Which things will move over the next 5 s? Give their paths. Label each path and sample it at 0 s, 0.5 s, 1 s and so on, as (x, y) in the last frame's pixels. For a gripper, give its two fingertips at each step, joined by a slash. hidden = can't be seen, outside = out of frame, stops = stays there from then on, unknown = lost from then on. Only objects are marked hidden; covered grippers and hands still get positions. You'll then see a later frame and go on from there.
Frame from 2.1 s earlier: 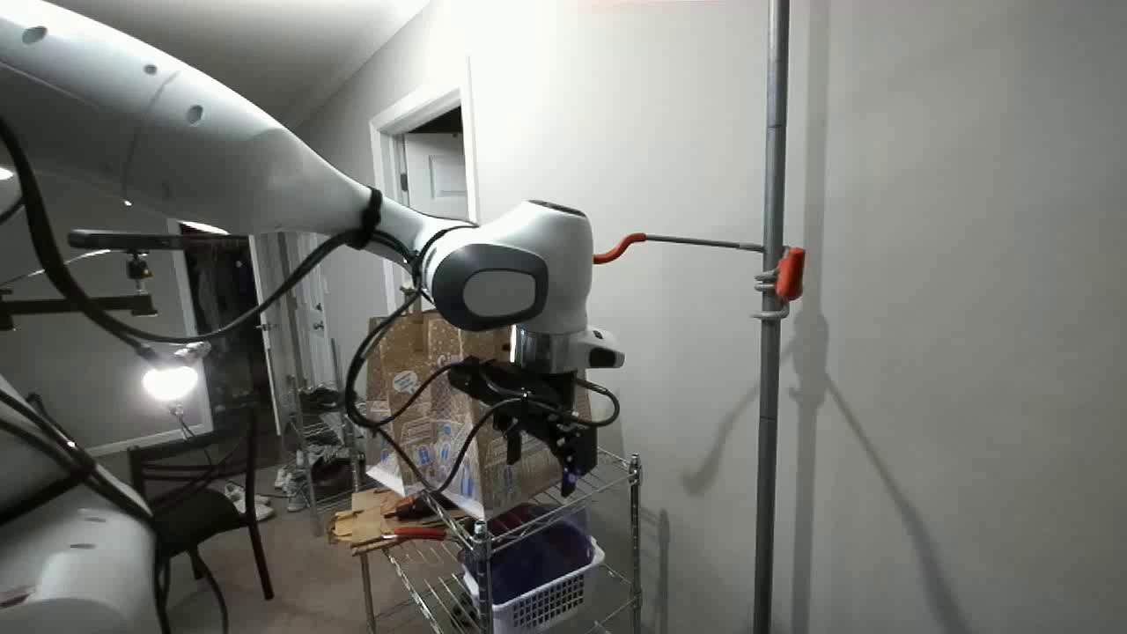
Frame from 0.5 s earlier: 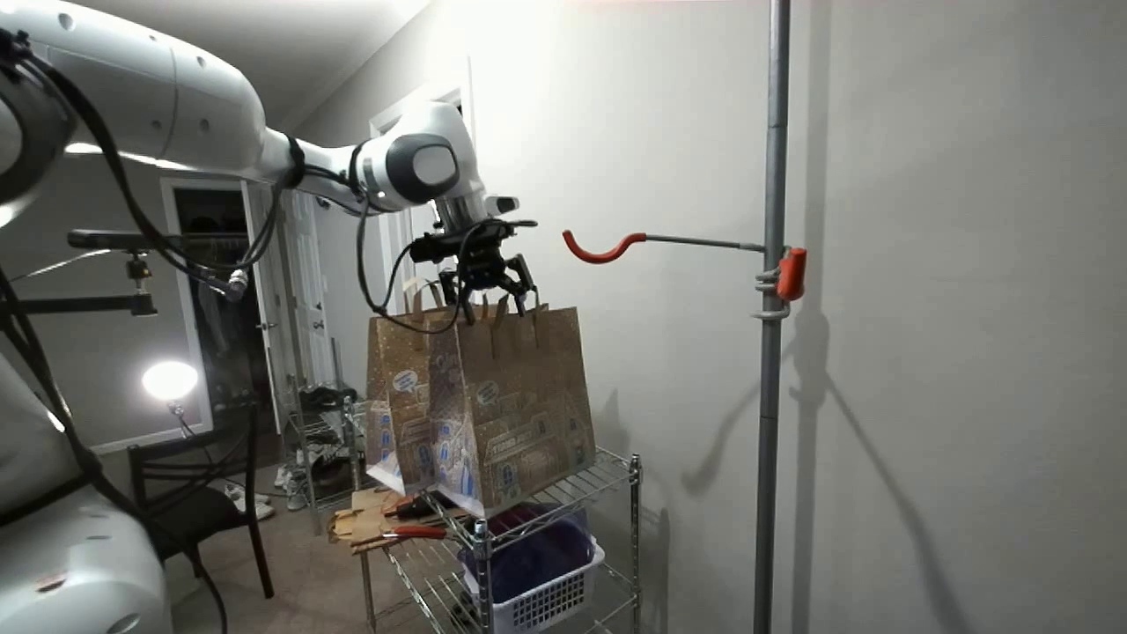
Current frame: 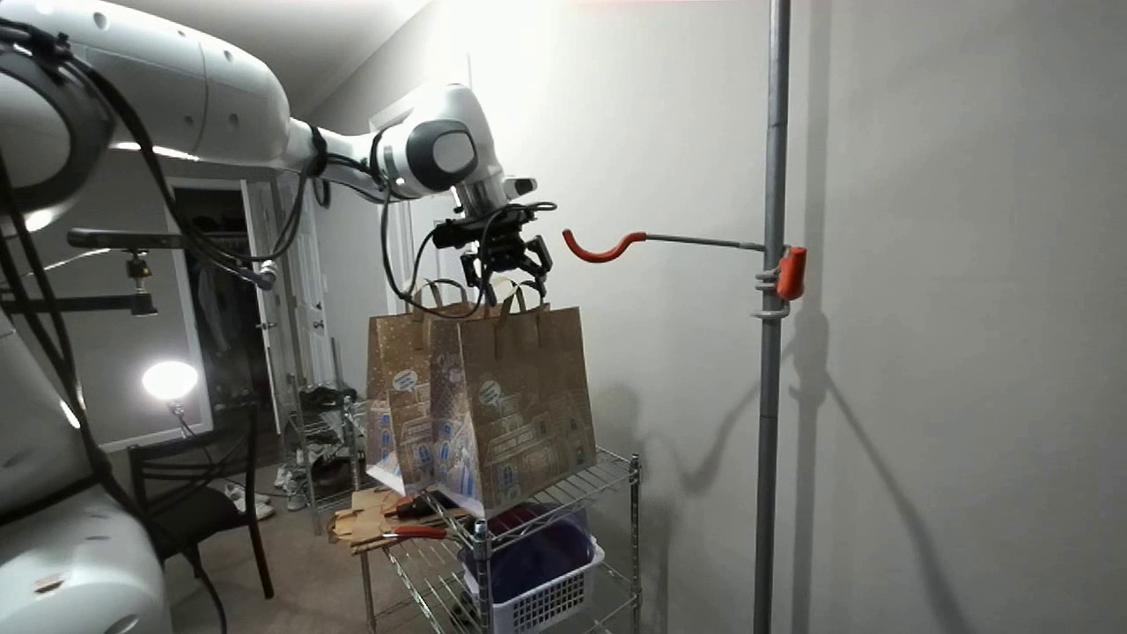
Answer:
brown paper shopping bag: (511, 403) (511, 403) (511, 403) (511, 403) (511, 404) (505, 404) (484, 403) (463, 401) (456, 415) (468, 453) (480, 491)
gripper: (542, 297)/(497, 305) (553, 297)/(511, 297) (531, 288)/(490, 283) (516, 288)/(478, 275) (524, 303)/(492, 295) (524, 302)/(510, 301) (500, 304)/(499, 304) (464, 285)/(462, 285) (465, 272)/(463, 272) (484, 299)/(482, 299) (477, 336)/(476, 335)

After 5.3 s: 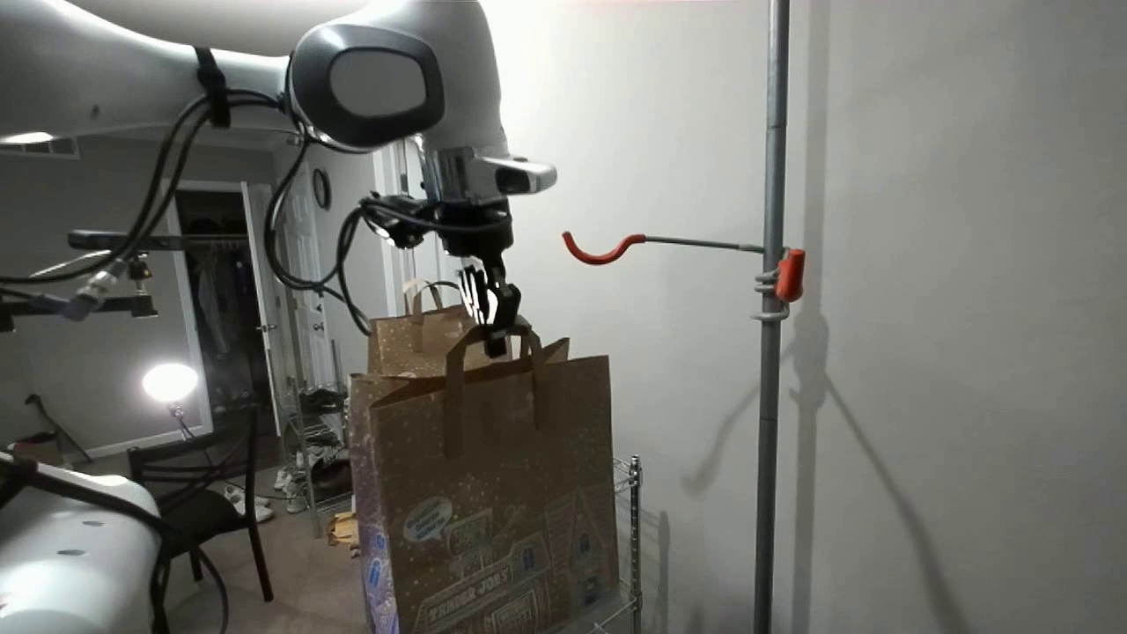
brown paper shopping bag: (486, 511) (532, 523) (578, 536) (642, 528) (717, 506) (768, 488) (792, 475) (815, 461) (814, 452) (786, 467) (782, 478)
gripper: (497, 355)/(496, 353) (548, 360)/(547, 358) (589, 330)/(589, 328) (662, 317)/(662, 315) (724, 278)/(724, 277) (769, 256)/(768, 255) (799, 272)/(798, 272) (798, 237)/(796, 237) (779, 243)/(777, 243) (762, 270)/(760, 270) (746, 290)/(742, 289)

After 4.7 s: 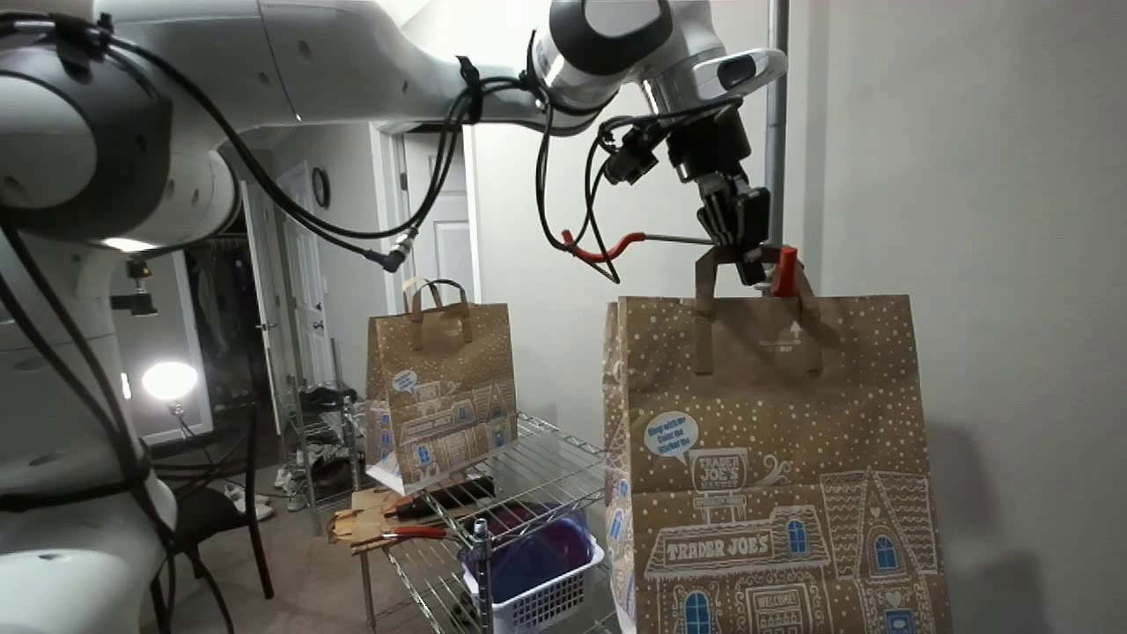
brown paper shopping bag: (775, 475) (786, 479) (704, 457) (692, 453) (692, 484) (725, 501) (717, 500) (706, 498) (711, 499) stops
metal hook with orange tip: (784, 276) (774, 276) (738, 276) (724, 276) stops
gripper: (757, 283)/(756, 283) (740, 284)/(730, 284) (713, 264)/(684, 267) (694, 268)/(660, 273) (700, 265)/(665, 272) (718, 271)/(680, 273) (692, 238)/(650, 247) (657, 267)/(621, 268) (616, 278)/(569, 281) (552, 296)/(507, 305) (513, 286)/(473, 305)

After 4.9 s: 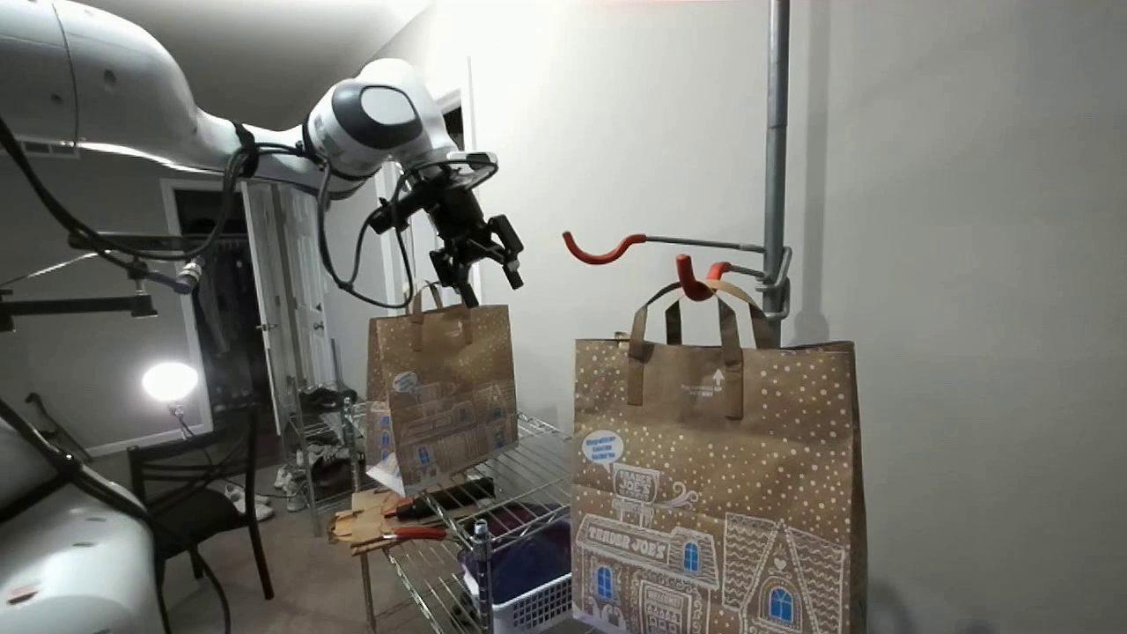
gripper: (517, 287)/(477, 305) (507, 273)/(469, 293) (521, 269)/(483, 277) (526, 275)/(488, 280) (522, 278)/(484, 282) (509, 281)/(474, 283) (494, 287)/(460, 286) (470, 301)/(442, 298) (456, 300)/(445, 299) (461, 304)/(459, 304) (476, 305)/(473, 305)

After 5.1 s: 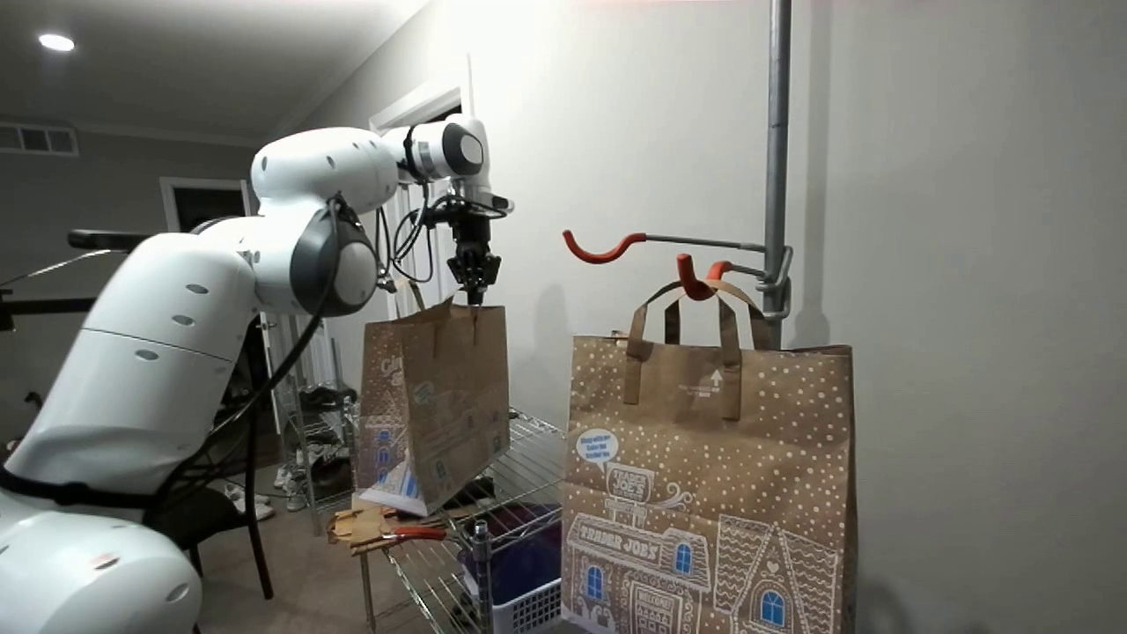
brown paper shopping bag: (433, 402) (460, 406) (464, 407) (467, 410) (475, 413) stops
gripper: (479, 305)/(475, 305) (492, 302)/(491, 302) (501, 304)/(500, 304) (506, 304)/(505, 304) (514, 305)/(513, 305) (515, 305)/(513, 306) (508, 302)/(498, 304) (496, 298)/(480, 295) (495, 306)/(479, 296) (495, 322)/(480, 307) (494, 321)/(470, 306)

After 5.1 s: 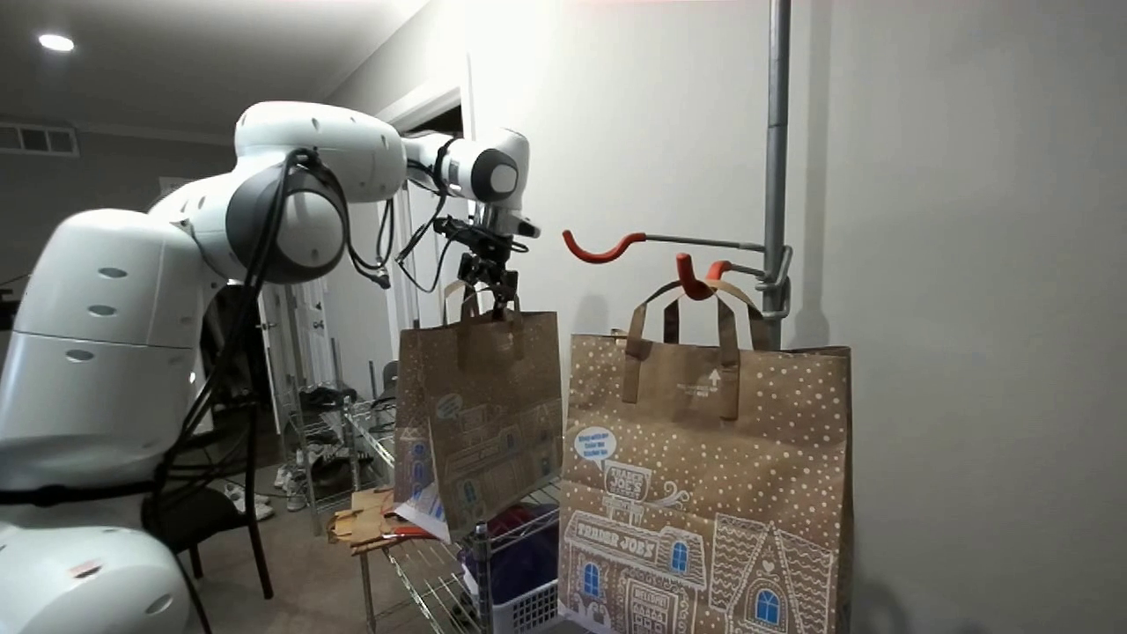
gripper: (495, 318)/(469, 305) (487, 296)/(453, 291) (477, 280)/(440, 280) (467, 287)/(430, 286) (455, 290)/(423, 296) (473, 292)/(443, 306) (480, 291)/(452, 308) (471, 285)/(445, 308) (472, 288)/(447, 312) (483, 291)/(459, 315) (488, 290)/(465, 318)

